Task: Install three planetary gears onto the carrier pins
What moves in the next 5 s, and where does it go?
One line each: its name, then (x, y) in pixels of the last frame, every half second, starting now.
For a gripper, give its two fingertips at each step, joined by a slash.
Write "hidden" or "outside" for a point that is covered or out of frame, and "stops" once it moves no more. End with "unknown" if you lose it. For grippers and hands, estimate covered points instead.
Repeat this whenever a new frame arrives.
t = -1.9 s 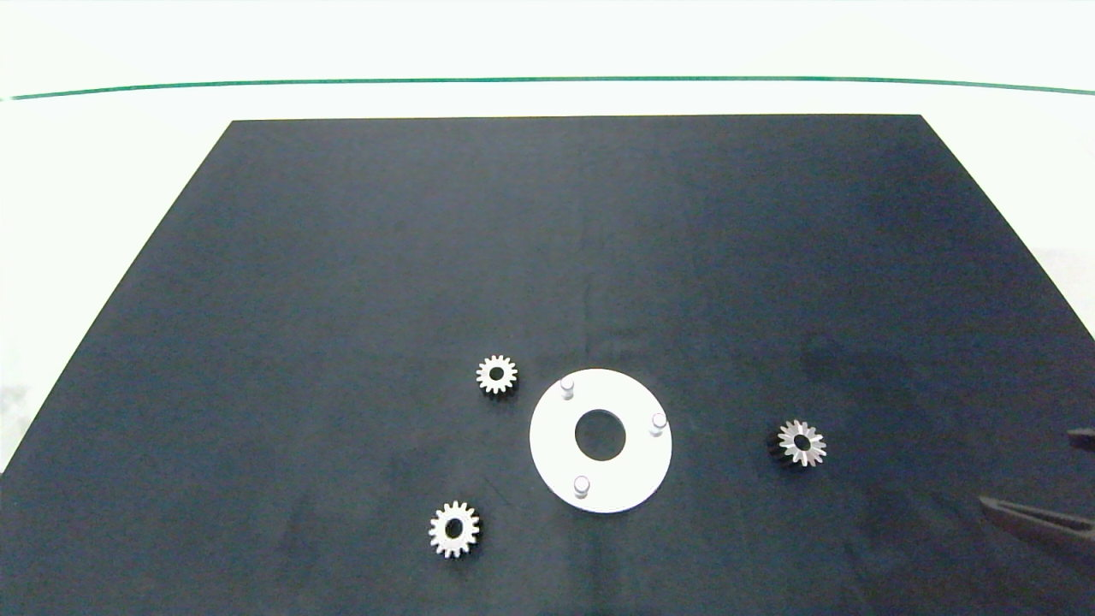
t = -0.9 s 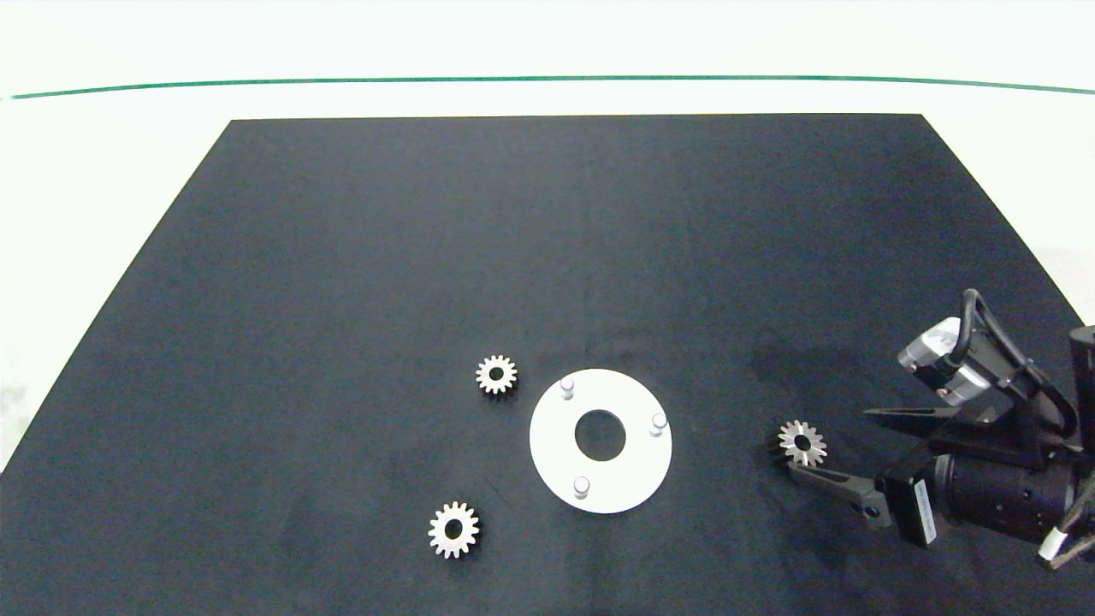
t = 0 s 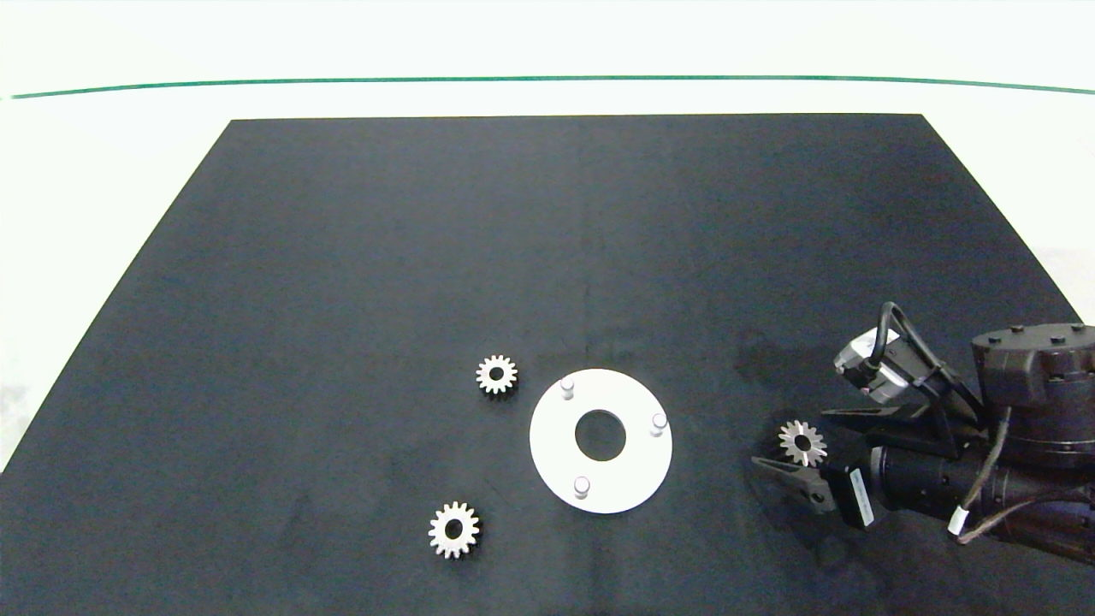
small metal gear: (801, 443) (801, 443) (801, 443) (800, 444) (796, 444) (794, 445) (766, 451) (744, 457) stops
robot's right gripper: (765, 454)/(832, 413) (763, 447)/(819, 412) (769, 446)/(814, 418) (776, 446)/(810, 424) (776, 447)/(799, 433) (787, 437)/(800, 429) (776, 435)/(787, 427) (724, 410)/(735, 400) (718, 458)/(795, 390) (732, 485)/(807, 416) (721, 478)/(794, 417)

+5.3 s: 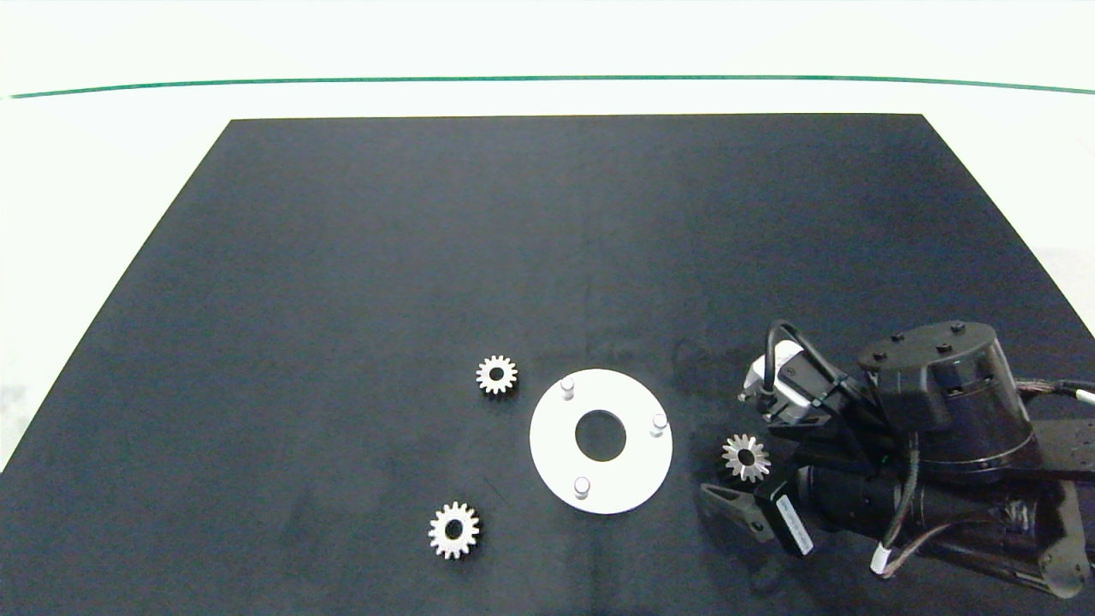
small metal gear: (744, 457) (744, 457) (744, 457) (741, 458) (737, 459) (740, 455) (744, 447) (737, 432) (707, 409) (681, 407) (667, 413)
robot's right gripper: (715, 479)/(779, 425) (712, 473)/(764, 430) (717, 468)/(757, 434) (721, 465)/(751, 440) (727, 461)/(745, 445) (732, 457)/(741, 450) (736, 452)/(743, 447) (734, 428)/(740, 423) (703, 395)/(710, 389) (673, 400)/(680, 394) (666, 409)/(672, 404)

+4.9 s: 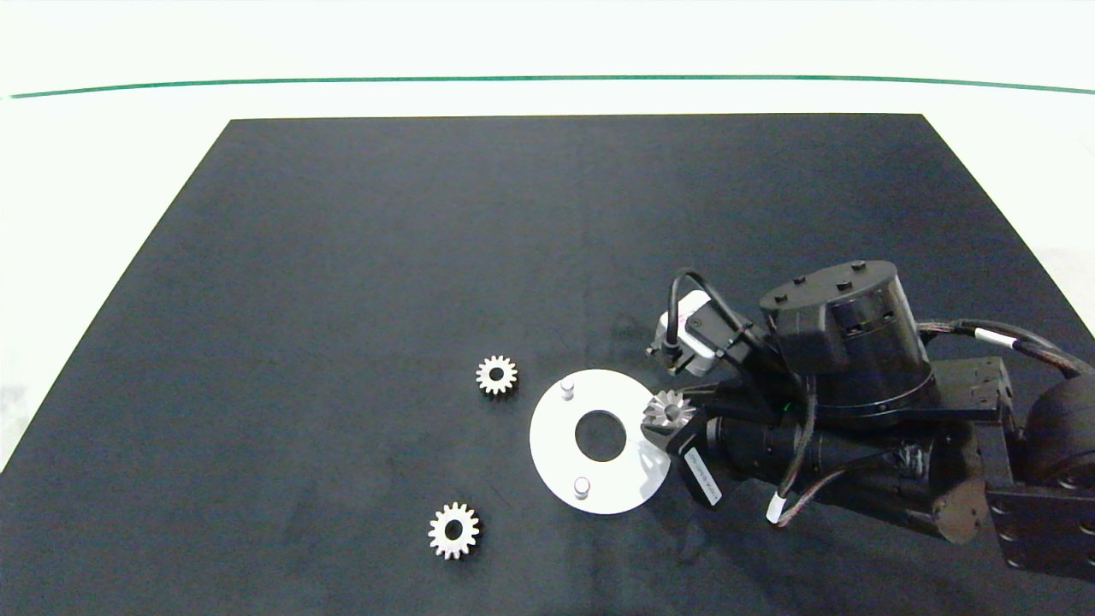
robot's right gripper: (666, 408)/(672, 402) (664, 412)/(670, 406) (662, 411)/(668, 406) (630, 440)/(702, 378) (632, 441)/(704, 379) (641, 426)/(716, 363) (705, 396)/(788, 338) (688, 391)/(768, 337) (672, 398)/(748, 345) (675, 394)/(753, 340) (891, 375)/(1000, 319)

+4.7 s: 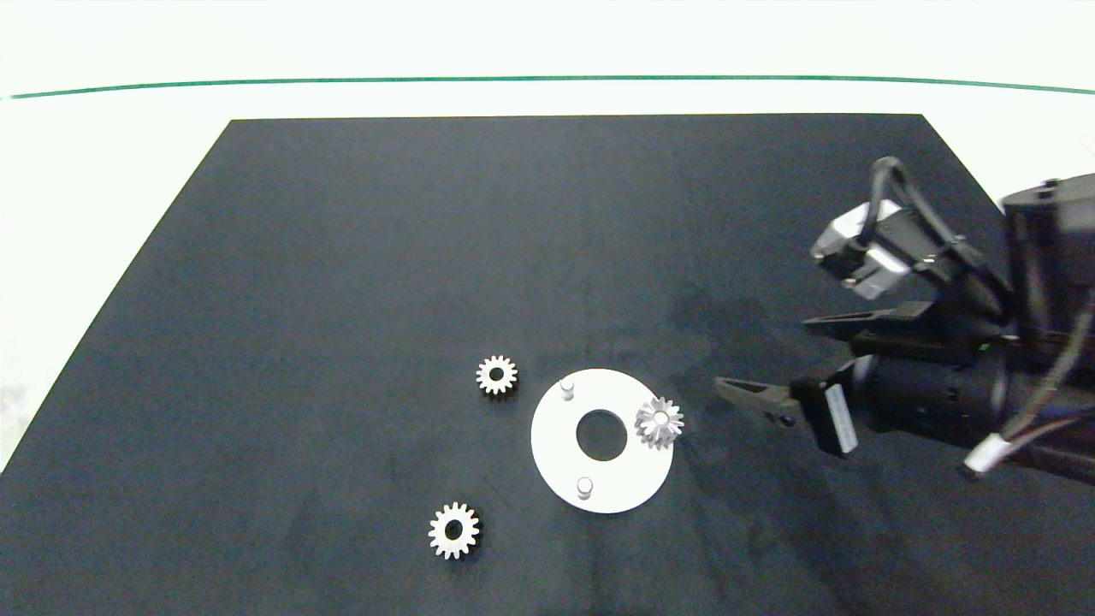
robot's left gripper: outside (72, 579)/outside (223, 524)/outside (297, 493)/(374, 582) (345, 500)/(418, 592) (385, 489)/(461, 578) (415, 502)/(487, 590) (425, 502)/(486, 575) (435, 501)/(485, 560) (439, 509)/(478, 554) (444, 516)/(471, 548)
robot's right gripper: (734, 376)/(823, 321) outside outside stops

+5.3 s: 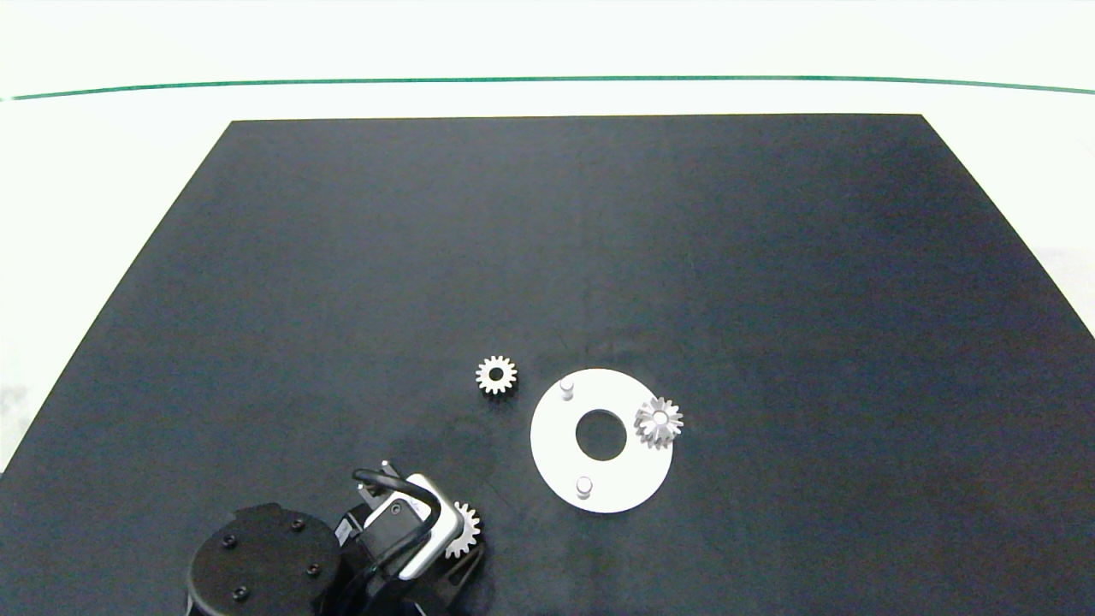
small metal gear: (455, 529) (458, 527) (476, 524) (495, 520) (543, 507) (583, 498) (587, 492) stops
robot's left gripper: (448, 520)/(469, 544) (455, 524)/(465, 536) (465, 521)/(470, 527) (490, 530)/(495, 537) (548, 500)/(553, 507) (589, 498)/(594, 505) (585, 490)/(590, 497) (586, 487)/(591, 493) (586, 489)/(590, 495) (587, 484)/(592, 490) (582, 481)/(587, 487)

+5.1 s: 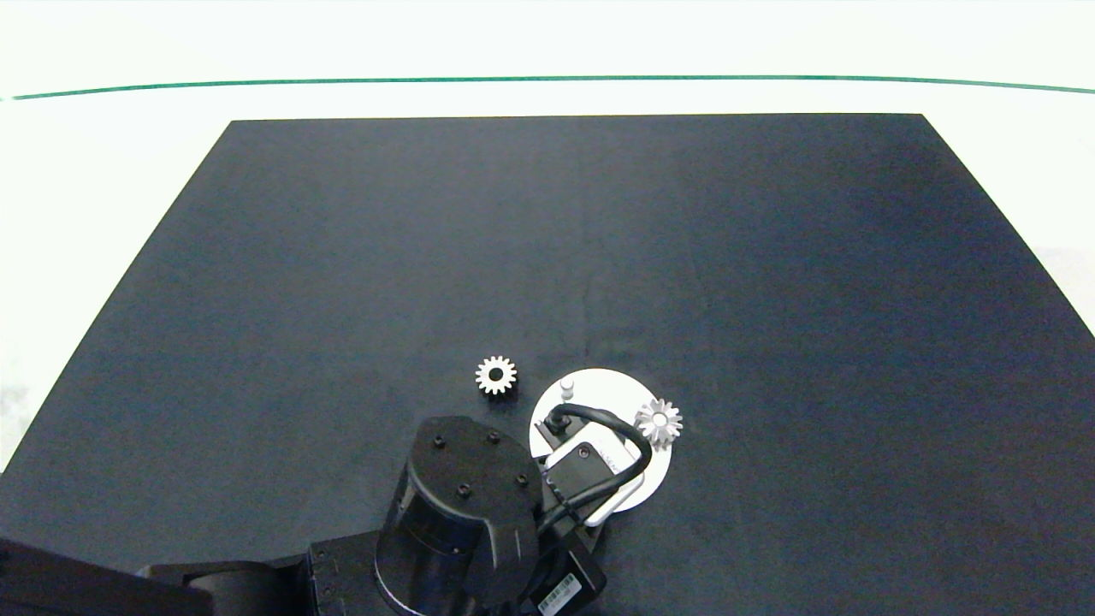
robot's left gripper: (581, 482)/(585, 488) (549, 441)/(620, 540) (549, 442)/(620, 543) (496, 369)/(571, 467) (455, 333)/(525, 410) (470, 352)/(532, 424) (470, 356)/(524, 419) (470, 356)/(515, 408) (476, 357)/(512, 397) (479, 363)/(506, 394) (483, 370)/(500, 390)

